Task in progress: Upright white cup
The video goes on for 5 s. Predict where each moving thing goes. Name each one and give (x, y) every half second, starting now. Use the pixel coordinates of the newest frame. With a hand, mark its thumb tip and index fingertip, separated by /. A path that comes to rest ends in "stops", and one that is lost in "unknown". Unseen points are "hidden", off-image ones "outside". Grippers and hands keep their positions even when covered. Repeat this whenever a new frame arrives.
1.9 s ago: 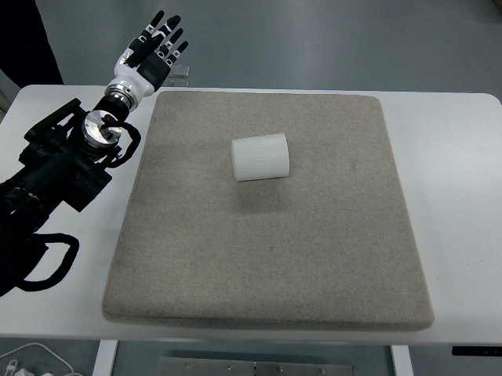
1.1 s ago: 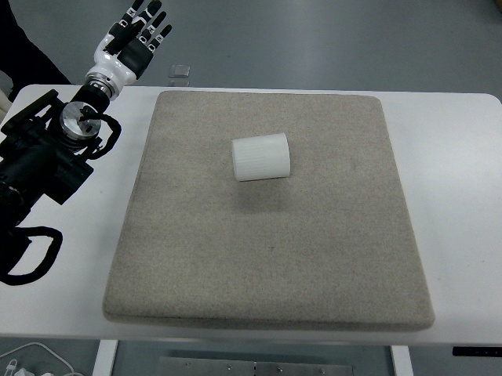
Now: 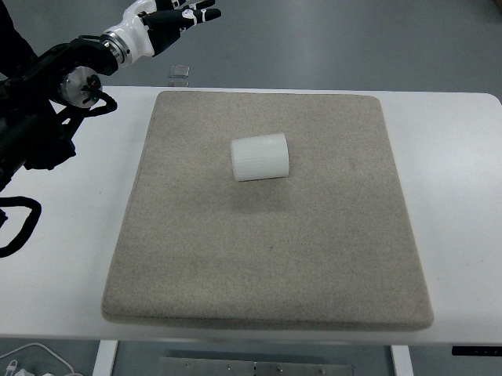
white cup: (260, 157) (260, 157) (260, 157) (260, 157) (260, 157) (260, 157) (260, 157) (259, 159) (257, 157) (265, 131) (251, 97)
black and white robot hand: (220, 13)/(206, 0) (239, 39)/(236, 1) (240, 98)/(258, 39) (254, 149)/(274, 93) (262, 165)/(283, 111) (266, 177)/(288, 127) (265, 181)/(287, 132) (268, 182)/(289, 139) (267, 180)/(288, 139) (279, 150)/(295, 106) (264, 110)/(273, 65)

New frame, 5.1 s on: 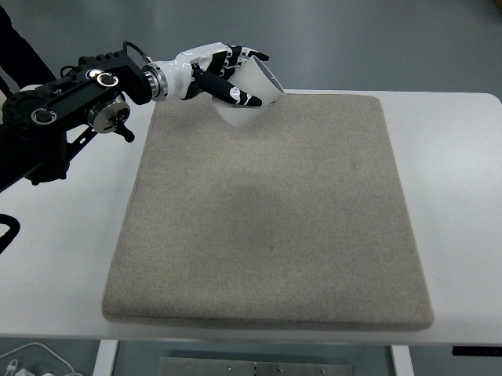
white cup: (247, 92) (244, 96) (234, 91) (228, 105) (229, 121) (233, 134) (233, 139) (233, 137) (226, 136) (223, 137) (221, 137)
black and white robot hand: (260, 103)/(268, 58) (254, 107)/(259, 57) (242, 104)/(241, 49) (235, 119)/(234, 63) (237, 136)/(237, 82) (243, 150)/(243, 97) (243, 155)/(243, 102) (242, 153)/(238, 95) (241, 139)/(233, 78) (240, 111)/(228, 46) (209, 52)/(186, 14)

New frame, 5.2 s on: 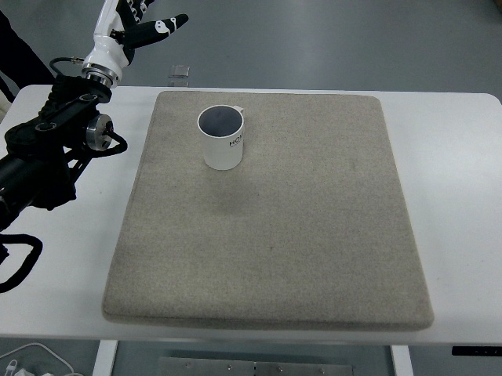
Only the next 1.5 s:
black and white robot hand: (187, 17)/(157, 0) (172, 27)/(141, 1) (166, 50)/(145, 24) (163, 47)/(145, 25)

